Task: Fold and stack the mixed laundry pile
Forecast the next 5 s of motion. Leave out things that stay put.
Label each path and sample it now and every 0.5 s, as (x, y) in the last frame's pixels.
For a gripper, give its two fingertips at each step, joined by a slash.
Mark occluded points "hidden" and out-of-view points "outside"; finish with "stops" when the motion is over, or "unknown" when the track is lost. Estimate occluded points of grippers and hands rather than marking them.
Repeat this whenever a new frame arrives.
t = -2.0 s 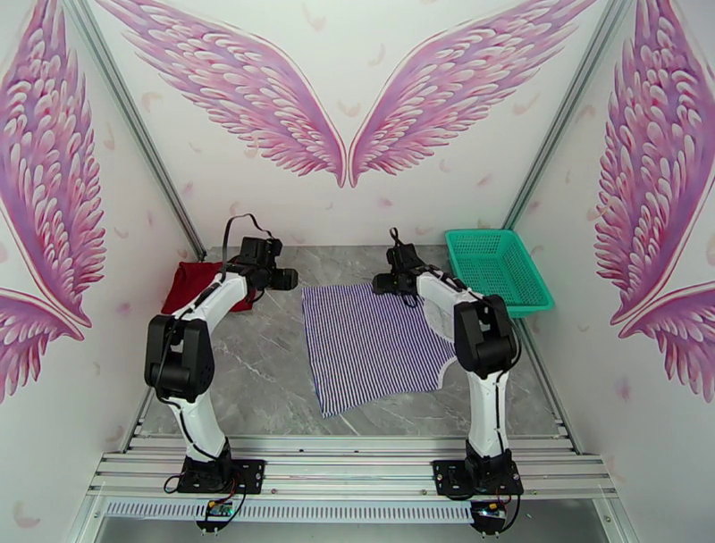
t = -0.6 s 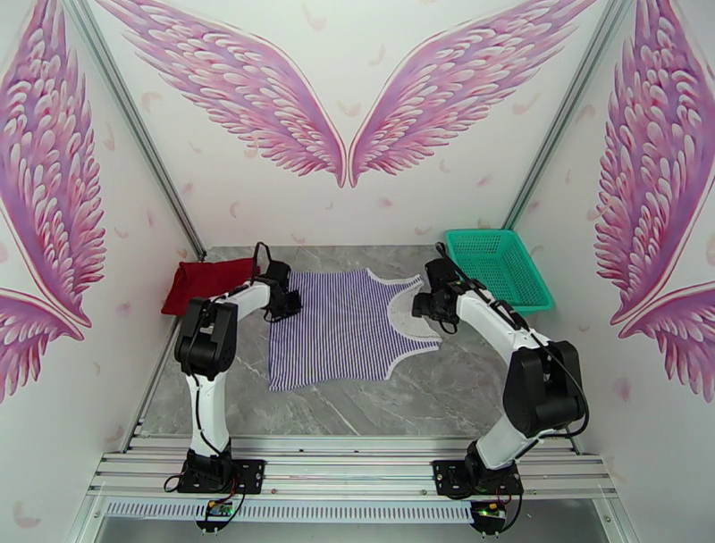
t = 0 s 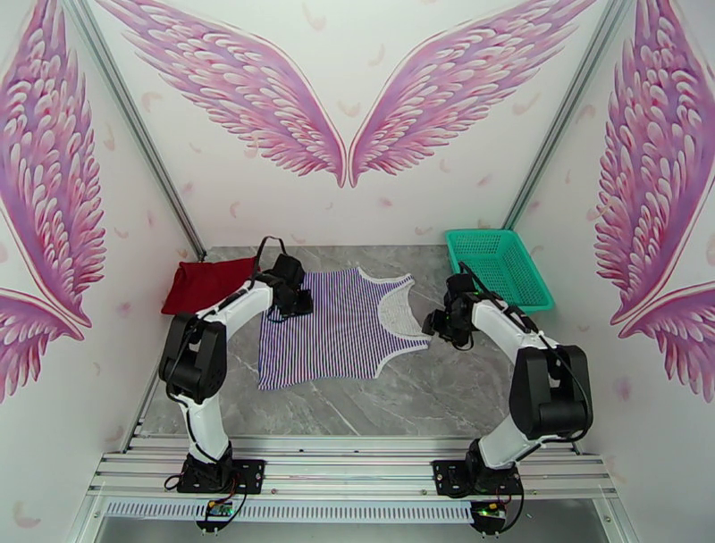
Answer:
left gripper: (301, 313)/(304, 313) (303, 341)/(306, 341) (303, 341)/(307, 341) (304, 341)/(307, 341) (304, 341)/(307, 341) (302, 341)/(306, 341) (295, 351)/(298, 350) (282, 367)/(285, 366) (268, 384)/(275, 381) (255, 402)/(274, 390) (259, 406)/(276, 395)
right gripper: (426, 334)/(436, 339) (418, 342)/(432, 349) (423, 341)/(433, 345) (429, 340)/(433, 341) (426, 339)/(433, 342) (432, 339)/(438, 341) (421, 348)/(427, 350) (394, 365)/(399, 367) (373, 379)/(381, 382) (377, 382)/(397, 388) (382, 380)/(400, 388)

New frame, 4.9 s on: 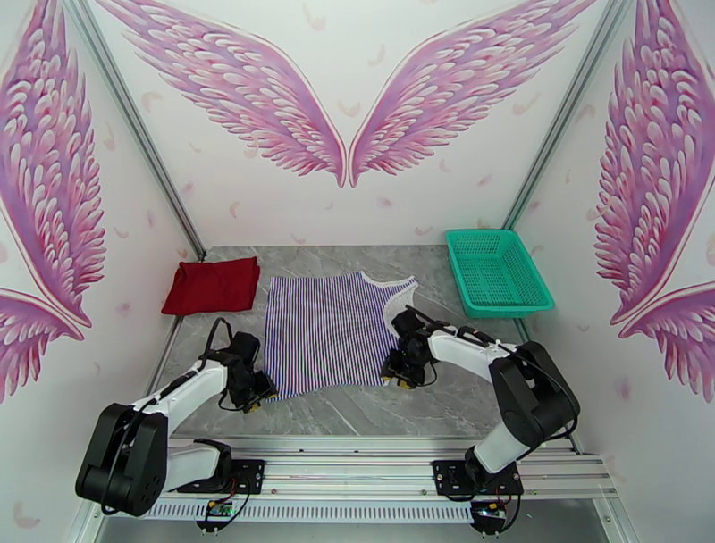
purple striped tank top: (338, 334) (338, 334) (338, 334) (338, 334) (340, 328) (341, 320) stops
left gripper: (258, 406)/(276, 394) (262, 406)/(278, 395) (269, 401)/(281, 394) (275, 394)/(280, 391) (274, 378)/(277, 375) (271, 351)/(275, 349) (270, 334)/(274, 332) (270, 329)/(277, 324) (268, 325)/(284, 317) (278, 341)/(292, 335) (269, 332)/(281, 327)
right gripper: (382, 380)/(401, 388) (381, 380)/(398, 388) (377, 382)/(391, 388) (378, 381)/(385, 385) (378, 368)/(382, 370) (375, 347)/(378, 349) (370, 333)/(374, 335) (371, 324)/(379, 327) (374, 316)/(391, 321) (403, 334)/(420, 339) (425, 332)/(438, 337)

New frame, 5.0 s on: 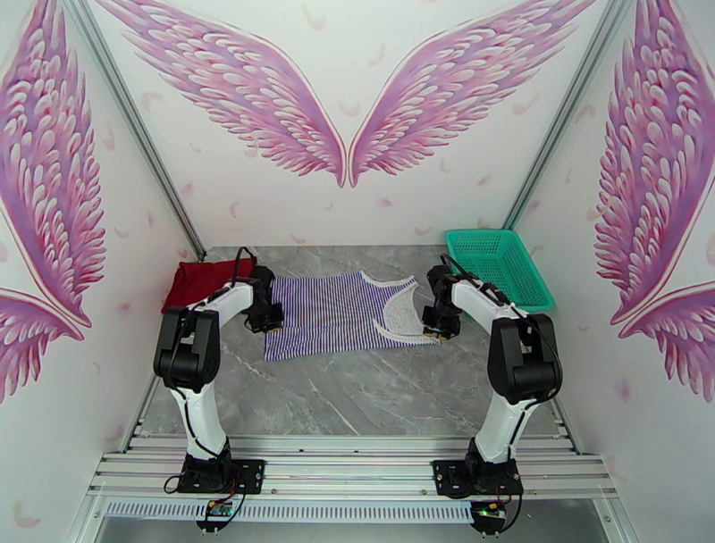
purple striped tank top: (340, 315) (340, 315) (340, 315) (340, 315) (340, 315) (340, 315) (337, 316) (336, 316) (337, 317) (341, 324) (352, 345)
left gripper: (269, 332)/(281, 327) (272, 334)/(283, 331) (275, 337)/(285, 334) (274, 341)/(282, 339) (271, 347)/(278, 345) (269, 352)/(273, 351) (257, 353)/(263, 351) (241, 339)/(255, 335) (278, 309)/(284, 308) (290, 333)/(294, 332) (293, 352)/(298, 351)
right gripper: (425, 332)/(438, 337) (425, 328)/(434, 332) (426, 325)/(431, 327) (416, 324)/(421, 326) (403, 325)/(408, 326) (390, 325)/(395, 326) (389, 328)/(394, 329) (391, 327)/(395, 328) (375, 311)/(380, 312) (381, 330)/(386, 331) (391, 344)/(396, 345)

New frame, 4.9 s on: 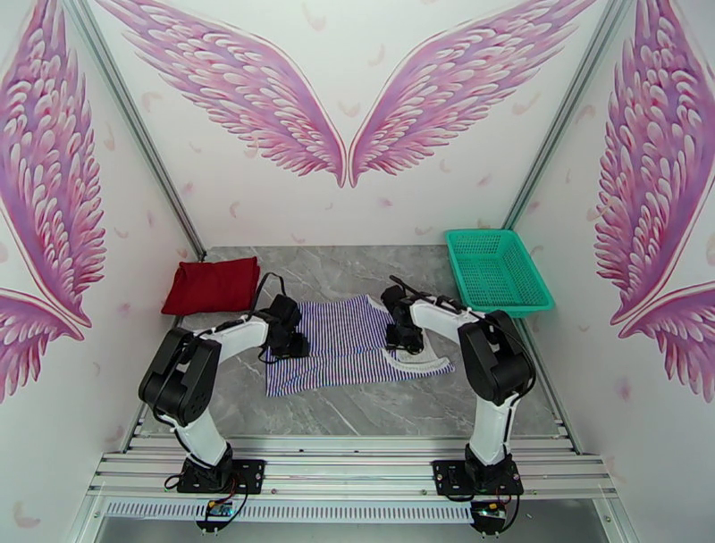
purple striped tank top: (351, 344) (355, 350) (356, 351) (356, 351) (356, 351) (356, 351) (356, 351) (357, 351) (357, 350) (358, 353) (359, 361)
left gripper: (295, 356)/(298, 355) (287, 334)/(295, 332) (272, 314)/(288, 309) (269, 312)/(286, 307) (267, 312)/(283, 306) (268, 311)/(284, 306) (271, 309)/(282, 305) (275, 309)/(280, 307) (276, 307)/(280, 306) (276, 316)/(280, 315) (275, 340)/(279, 339)
right gripper: (392, 349)/(397, 350) (387, 327)/(395, 328) (370, 308)/(385, 309) (368, 302)/(384, 304) (370, 301)/(385, 303) (370, 301)/(385, 303) (372, 301)/(383, 302) (375, 304)/(380, 305) (378, 304)/(382, 305) (382, 313)/(385, 314) (387, 335)/(390, 336)

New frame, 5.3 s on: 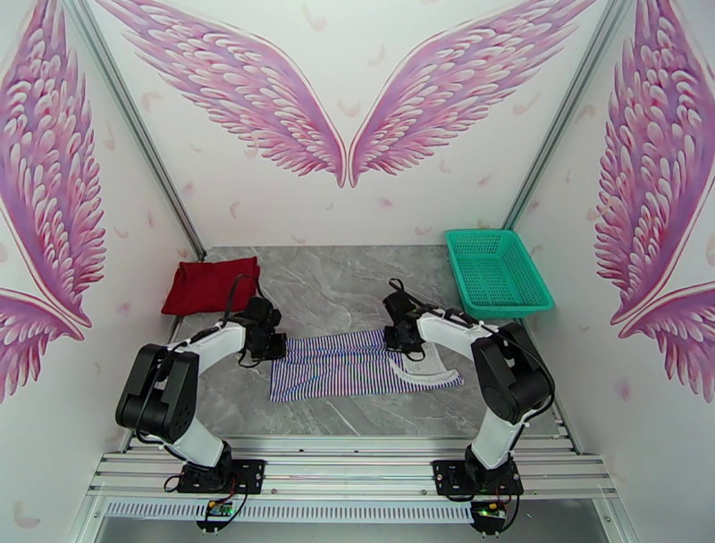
purple striped tank top: (360, 363) (360, 363) (360, 363) (360, 363) (360, 363) (359, 362) (356, 354) (353, 343) (352, 342) stops
left gripper: (277, 355)/(280, 354) (275, 350)/(283, 347) (277, 347)/(288, 343) (290, 353)/(301, 350) (289, 348)/(298, 345) (289, 348)/(295, 346) (293, 377)/(298, 376) (303, 400)/(307, 399) (306, 397)/(311, 396) (309, 393)/(314, 392) (327, 383)/(332, 382)
right gripper: (390, 349)/(393, 350) (399, 331)/(408, 333) (408, 320)/(420, 323) (419, 332)/(426, 334) (408, 331)/(415, 334) (387, 338)/(392, 340) (371, 327)/(375, 328) (360, 306)/(364, 307) (366, 306)/(371, 307) (373, 305)/(377, 306) (375, 301)/(379, 302)

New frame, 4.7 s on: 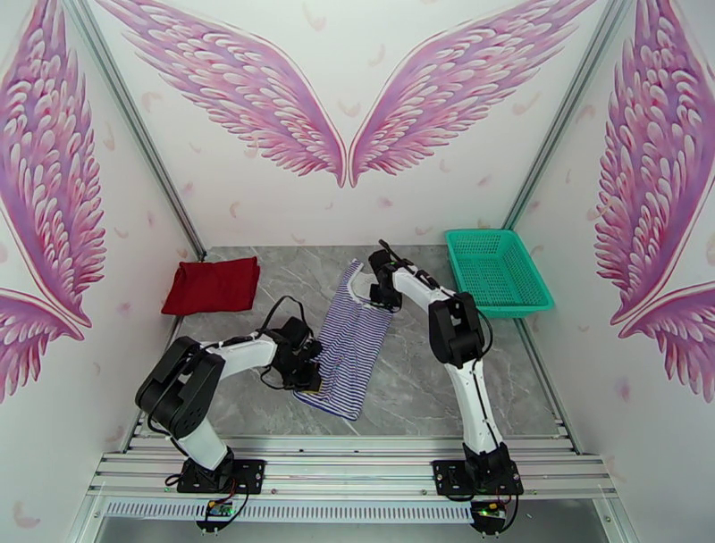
purple striped tank top: (352, 340) (353, 334) (354, 331) (354, 331) (355, 332) (355, 332) (355, 332) (355, 332) (355, 331) (355, 326) (355, 314)
left gripper: (311, 392)/(315, 391) (339, 377)/(343, 376) (335, 371)/(340, 370) (320, 391)/(325, 390) (326, 403)/(332, 401) (311, 390)/(325, 384) (308, 396)/(327, 388) (315, 399)/(330, 392) (324, 394)/(332, 389) (330, 377)/(333, 375) (331, 359)/(334, 356)
right gripper: (375, 305)/(380, 306) (374, 298)/(378, 299) (373, 308)/(378, 309) (370, 338)/(375, 339) (373, 349)/(379, 351) (381, 364)/(395, 369) (387, 390)/(407, 399) (385, 389)/(400, 397) (385, 387)/(394, 393) (386, 375)/(389, 378) (384, 354)/(388, 356)

